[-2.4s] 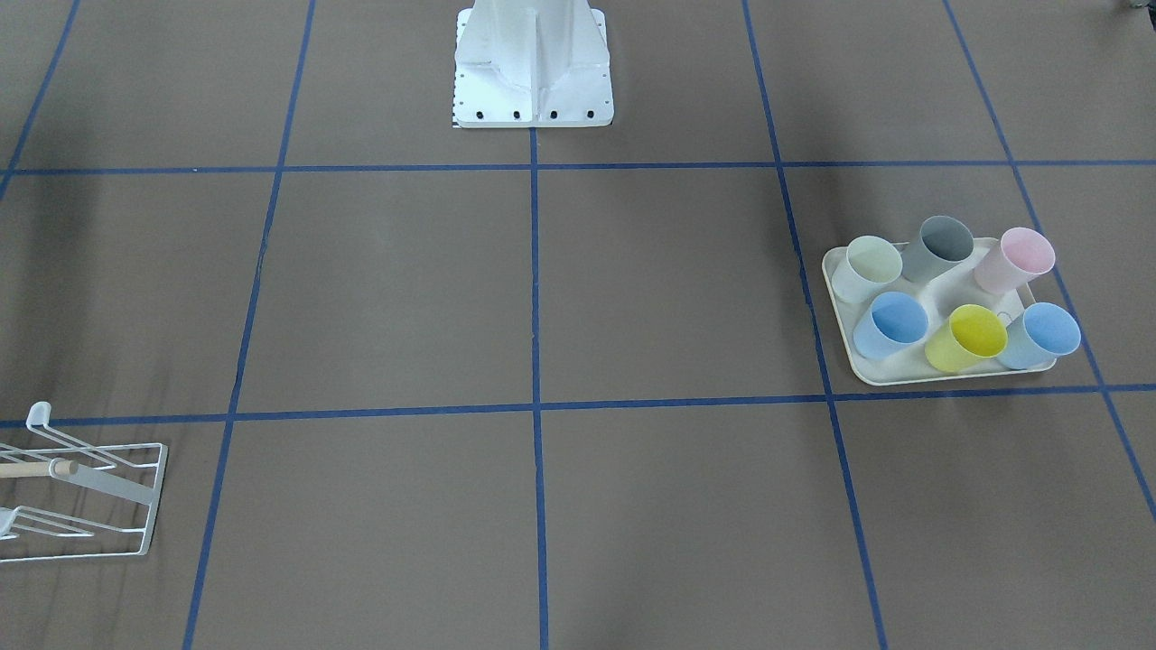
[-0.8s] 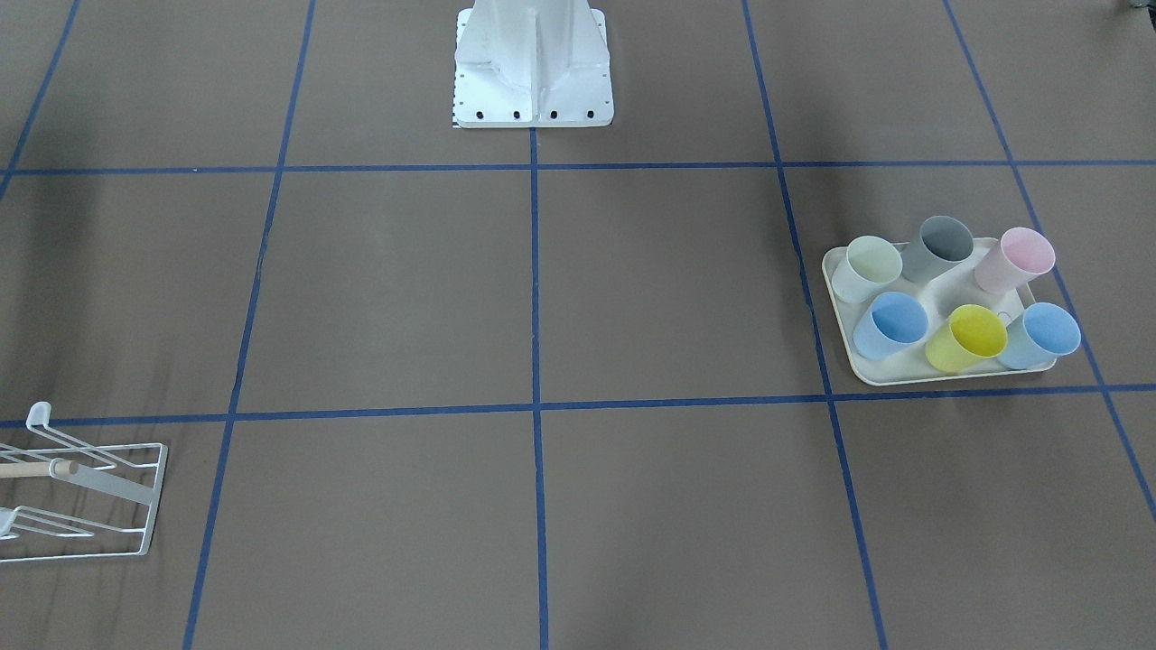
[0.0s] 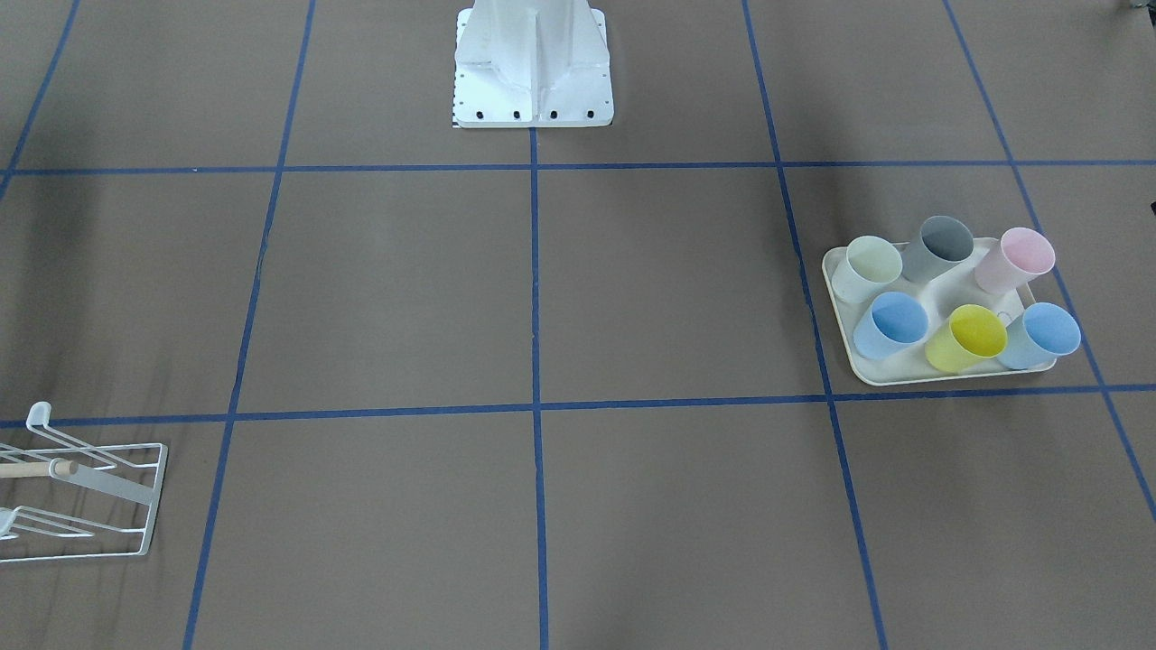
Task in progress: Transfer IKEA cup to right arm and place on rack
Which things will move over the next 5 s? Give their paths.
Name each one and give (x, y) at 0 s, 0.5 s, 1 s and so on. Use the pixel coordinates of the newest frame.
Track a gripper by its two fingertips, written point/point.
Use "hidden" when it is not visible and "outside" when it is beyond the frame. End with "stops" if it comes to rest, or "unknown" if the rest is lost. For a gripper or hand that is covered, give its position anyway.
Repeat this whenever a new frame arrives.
pink cup: (1013, 262) (1013, 262) (1013, 262) (1013, 262) (1030, 260) (1047, 258) (1009, 256) (969, 253) (918, 250) (817, 244) (716, 239)
robot's left gripper: outside/(1125, 223) (1117, 243)/(1059, 243) (1090, 251)/(1033, 250) (1076, 256)/(1027, 254) (1047, 258)/(1038, 257) (1073, 253)/(1072, 253) (1105, 243)/(1103, 243) (1081, 238)/(1080, 238) (948, 229)/(947, 229) (817, 217)/(816, 217) (737, 222)/(737, 222)
robot's right gripper: outside outside outside outside outside outside outside (27, 276)/outside (115, 271)/(56, 294) (182, 253)/(129, 279) (233, 235)/(187, 261)

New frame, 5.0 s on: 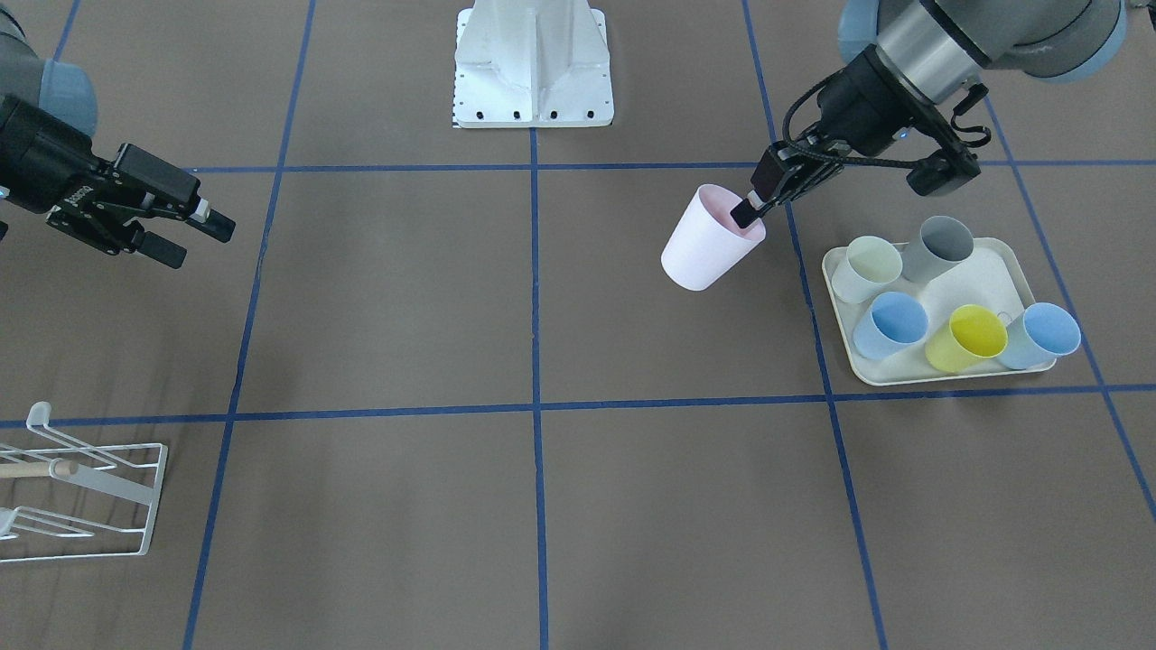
pink cup: (710, 238) (689, 239) (674, 238) (670, 230) (667, 202) (655, 105) (644, 50) (635, 20) (629, 3) (622, 2) (607, 2)
robot's left gripper: (735, 222)/(734, 222) (714, 227)/(713, 227) (699, 223)/(699, 223) (693, 218)/(693, 218) (685, 164)/(685, 164) (678, 87)/(679, 87) (665, 8)/(665, 8) outside outside outside outside
robot's right gripper: (236, 234)/(190, 260) (267, 236)/(224, 259) (327, 231)/(294, 255) (396, 169)/(368, 201) (442, 107)/(420, 154) (497, 46)/(485, 113) (527, 3)/(520, 81) outside/(538, 47) outside/(557, 20) outside/(566, 13) outside/(567, 12)

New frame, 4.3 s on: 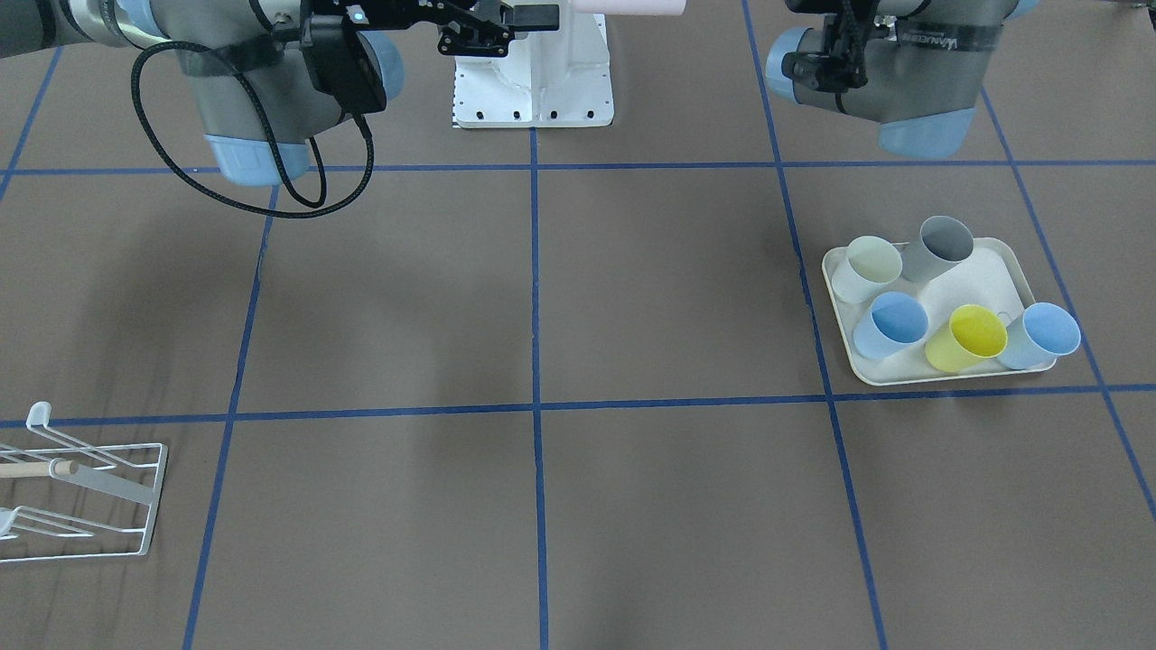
pink cup: (627, 2) (612, 2) (598, 2) (594, 2) (594, 3) (592, 2) (508, 61) (421, 122) (287, 195) (97, 284) (37, 322)
robot's left gripper: outside outside outside outside outside outside outside (707, 70)/(737, 52) (771, 183)/(782, 169) (891, 252)/(885, 241) (941, 290)/(920, 283)
robot's right gripper: outside/(564, 14) outside/(567, 12) outside/(570, 12) outside/(575, 8) outside outside outside (443, 36)/(449, 97) (285, 173)/(275, 221) (87, 246)/(60, 286) outside

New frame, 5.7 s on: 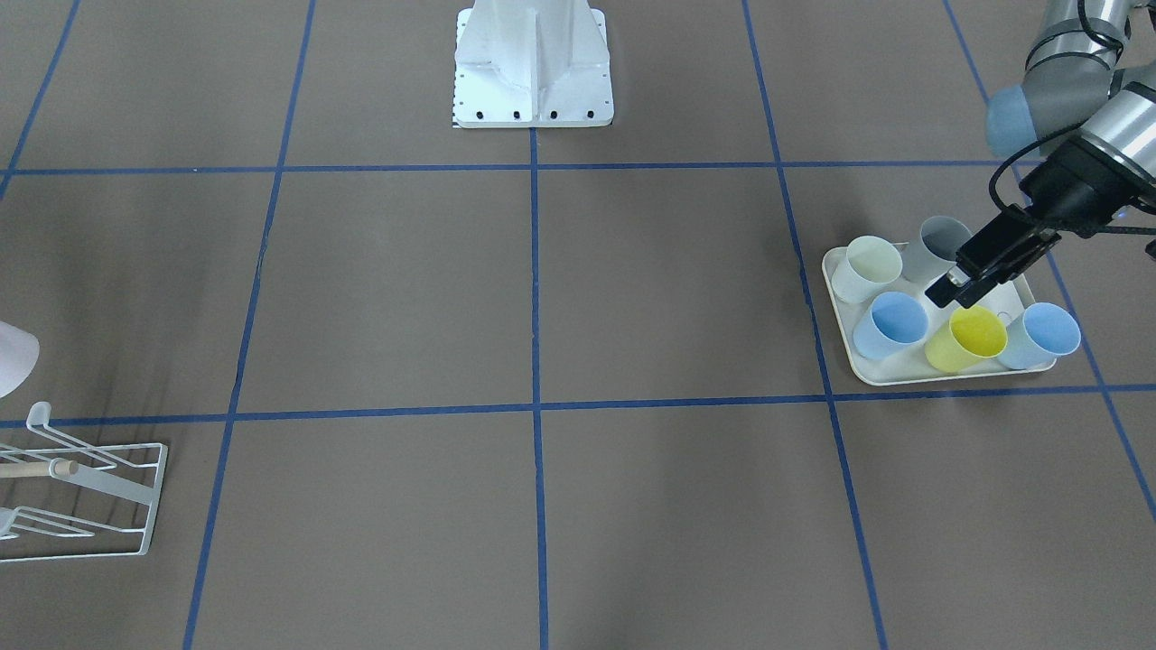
pink cup: (5, 358) (18, 366) (23, 381) (27, 398) (31, 409) (38, 411) (46, 416) (54, 421) (62, 427) stops
robot's left gripper: (956, 304)/(932, 301) (961, 304)/(936, 302) (961, 303)/(937, 302) (961, 303)/(937, 302) (961, 303)/(937, 302) (961, 303)/(937, 302) (961, 303)/(937, 301) (961, 302)/(937, 300) (995, 298)/(961, 291) (1054, 276)/(1007, 266) (1069, 267)/(1017, 263)
robot's right gripper: outside (1, 339)/outside (11, 368)/outside (22, 383)/outside (39, 386)/outside (46, 392)/outside (51, 404)/outside (59, 398)/outside (50, 375)/outside (44, 333)/outside (43, 324)/outside

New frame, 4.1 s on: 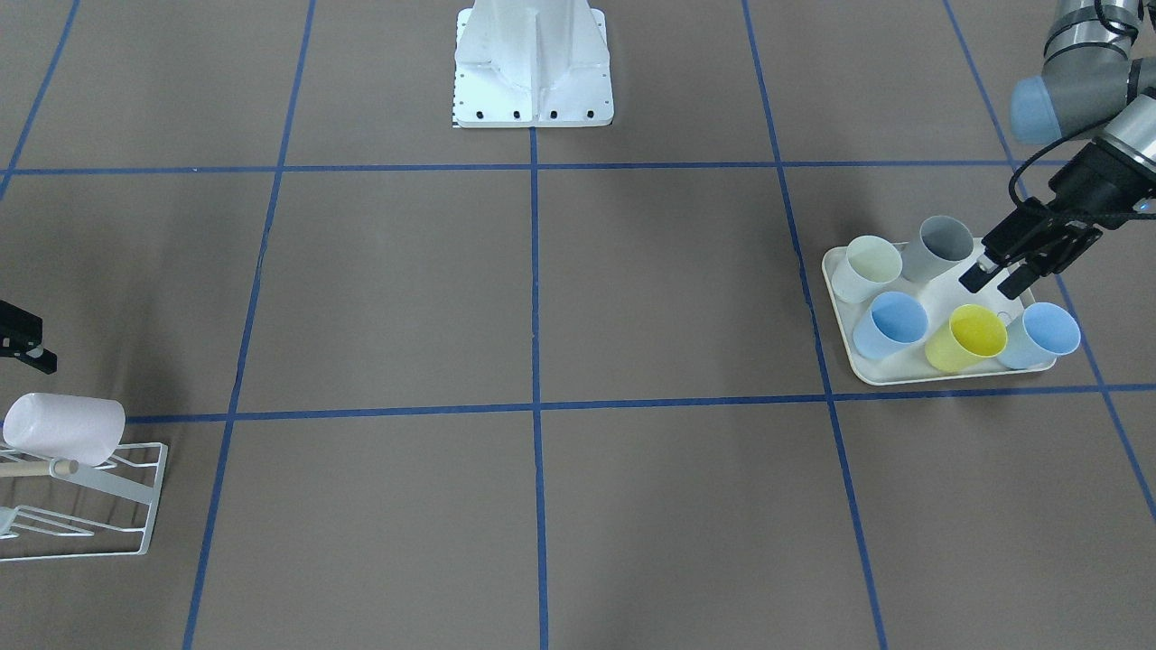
light blue cup: (1039, 336) (1039, 336) (1039, 336) (1039, 336) (1039, 336) (1039, 336) (1039, 336) (1045, 313) (1052, 287) (1059, 260) (955, 242)
robot's left gripper: (1002, 296)/(966, 288) (1058, 274)/(1010, 265) (1072, 268)/(1020, 264) (1123, 289)/(1061, 288) (1126, 326)/(1065, 327) (1113, 327)/(1061, 329) (1074, 330)/(1046, 331) (1048, 322)/(1046, 322) (1108, 312)/(1106, 312) (1097, 263)/(1096, 264) (994, 233)/(993, 233)
robot's right gripper: (48, 370)/outside (44, 332)/outside (43, 324)/outside (43, 324)/outside (45, 324)/outside (48, 321)/outside (49, 317)/outside (49, 318)/outside (53, 315)/outside (74, 288)/outside (112, 250)/(37, 277)

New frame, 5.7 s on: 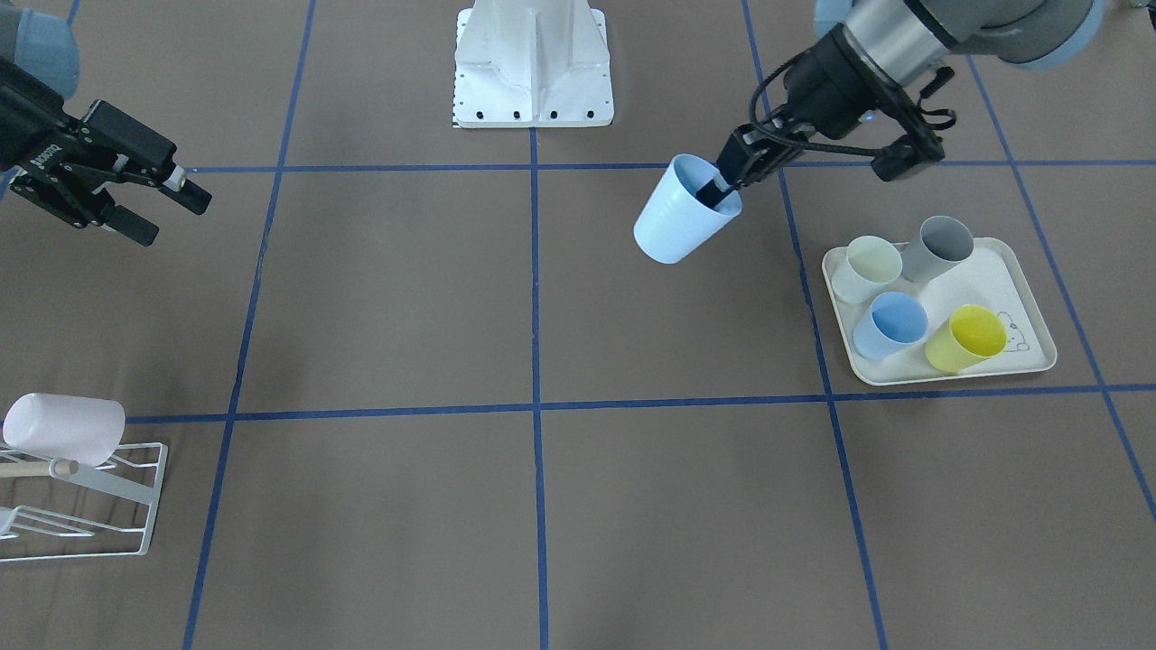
light blue cup: (686, 209) (615, 142) (544, 74) (504, 32) (496, 17) (488, 2) (481, 2) (473, 2) (468, 1) (466, 0) hidden
robot's left gripper: (714, 206)/(712, 206) (584, 131)/(583, 131) (533, 58)/(532, 58) (522, 27)/(521, 26) outside outside outside stops
robot's right gripper: (204, 210)/(152, 240) (261, 170)/(221, 214) (305, 95)/(284, 158) (377, 14)/(379, 87) outside/(428, 40) outside/(444, 28) outside/(453, 22) outside/(455, 16) outside/(456, 14) outside/(462, 5) outside/(463, 0)

